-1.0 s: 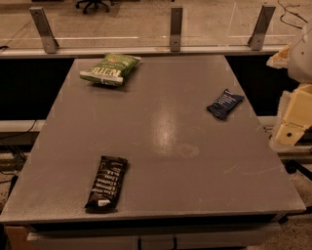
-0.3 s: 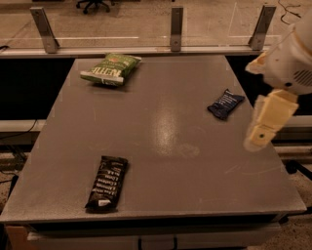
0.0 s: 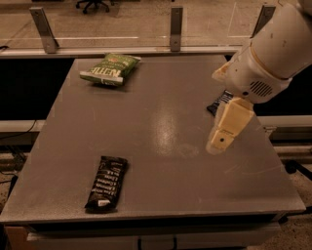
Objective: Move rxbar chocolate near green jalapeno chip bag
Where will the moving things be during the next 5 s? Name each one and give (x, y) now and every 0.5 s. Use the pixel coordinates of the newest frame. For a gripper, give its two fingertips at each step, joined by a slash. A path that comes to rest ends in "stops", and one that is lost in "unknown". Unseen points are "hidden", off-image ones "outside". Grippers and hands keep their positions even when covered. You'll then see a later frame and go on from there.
black chocolate rxbar: (107, 183) (107, 183) (107, 183) (107, 183) (107, 183) (107, 183) (107, 183) (105, 182) (110, 176) (135, 144) (159, 111)
robot gripper with yellow fingers: (213, 151)/(213, 76) (208, 155)/(209, 80) (187, 170)/(188, 94) (155, 187)/(158, 108) (133, 198)/(137, 121) (114, 206)/(119, 134) (96, 214)/(101, 147) (92, 202)/(96, 158) (97, 193)/(101, 155) (121, 155)/(123, 131) (145, 116)/(144, 107)

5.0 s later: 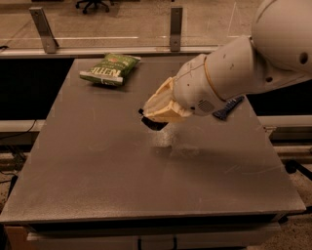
black chocolate rxbar: (159, 111) (159, 109) (158, 103) (158, 92) (158, 84) (149, 83) (143, 82) (139, 82) stops
robot gripper with yellow fingers: (145, 116)/(144, 107) (145, 114)/(144, 105) (146, 107)/(145, 100) (147, 96)/(146, 89) (148, 88)/(147, 81) (139, 86)/(139, 79) (134, 85)/(134, 78) (131, 90)/(128, 72) (137, 102)/(125, 54) (152, 101)/(143, 41) (177, 93)/(176, 28)

